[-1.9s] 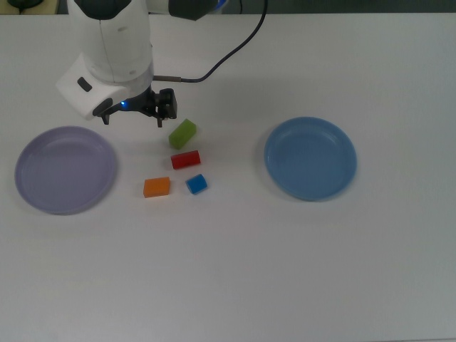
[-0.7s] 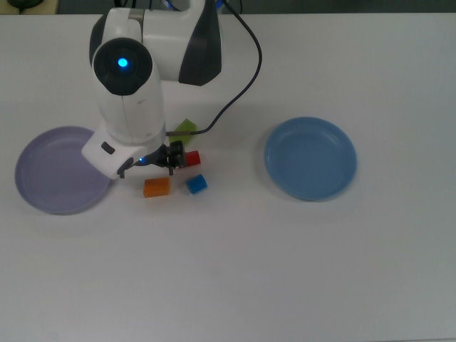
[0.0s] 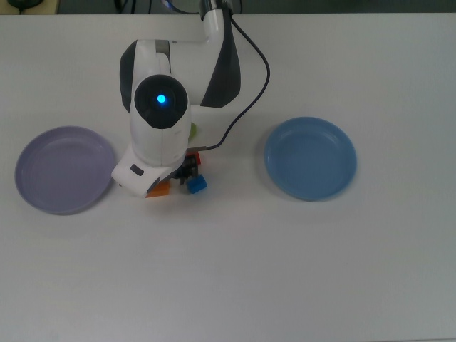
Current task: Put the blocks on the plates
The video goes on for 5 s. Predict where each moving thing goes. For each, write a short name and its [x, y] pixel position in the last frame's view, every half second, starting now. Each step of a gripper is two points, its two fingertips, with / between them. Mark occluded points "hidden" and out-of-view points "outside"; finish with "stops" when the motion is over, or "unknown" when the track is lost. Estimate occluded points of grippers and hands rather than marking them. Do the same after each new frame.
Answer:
orange block: [157, 187] [155, 189] [155, 190] [191, 185] [244, 177] [296, 169] stops
gripper: [138, 186]/[180, 181] [134, 186]/[169, 182] [141, 185]/[164, 183] [149, 185]/[174, 182] [235, 176]/[258, 170] [283, 167]/[304, 160] [280, 164]/[309, 154] [252, 143]/[290, 135] [173, 117]/[214, 129] [164, 127]/[199, 147] [163, 123]/[196, 142]

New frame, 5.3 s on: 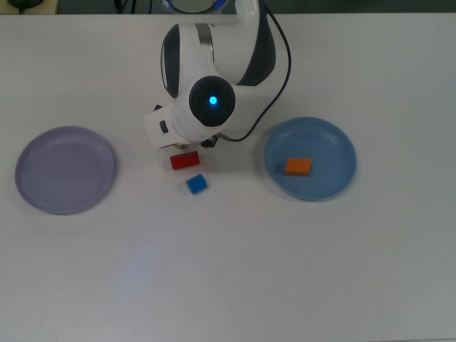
green block: [183, 135] [181, 138] [212, 143] [263, 142] [314, 138] [307, 144] [304, 142] stops
gripper: [168, 127]/[192, 140] [174, 134]/[187, 140] [201, 139]/[215, 144] [267, 141]/[282, 143] [304, 136]/[317, 136] [297, 143]/[312, 142] [290, 141]/[325, 141] [215, 157]/[256, 155] [181, 175]/[221, 165] [179, 183]/[218, 174] [190, 183]/[208, 178]

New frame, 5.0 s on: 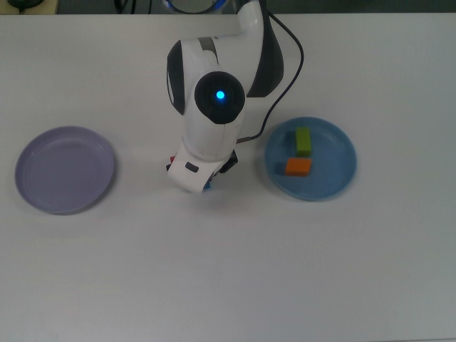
blue block: [200, 182] [180, 181] [119, 174] [74, 169] stops
gripper: [190, 183]/[208, 178] [184, 183]/[201, 179] [104, 172]/[123, 172] [69, 165]/[87, 167] [68, 165]/[92, 168] [54, 161]/[98, 164] [121, 159]/[163, 147] [168, 162]/[206, 145] [164, 158]/[203, 147] [164, 157]/[203, 149] [168, 161]/[198, 155]

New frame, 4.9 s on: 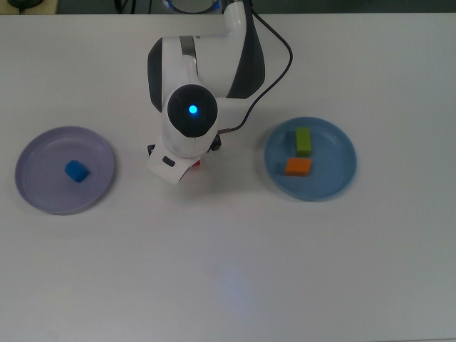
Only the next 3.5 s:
blue block: [77, 171] [77, 171] [77, 171] [84, 163] [93, 149] [88, 150] stops
red cylinder block: [185, 161] [185, 161] [147, 162] [70, 170] [51, 181] [50, 186] [49, 186] [52, 180]
gripper: [166, 159]/[201, 152] [170, 162]/[197, 156] [138, 161]/[169, 158] [44, 163]/[75, 168] [40, 173]/[69, 179] [30, 171]/[72, 179] [49, 157]/[95, 163] [88, 135]/[137, 137]

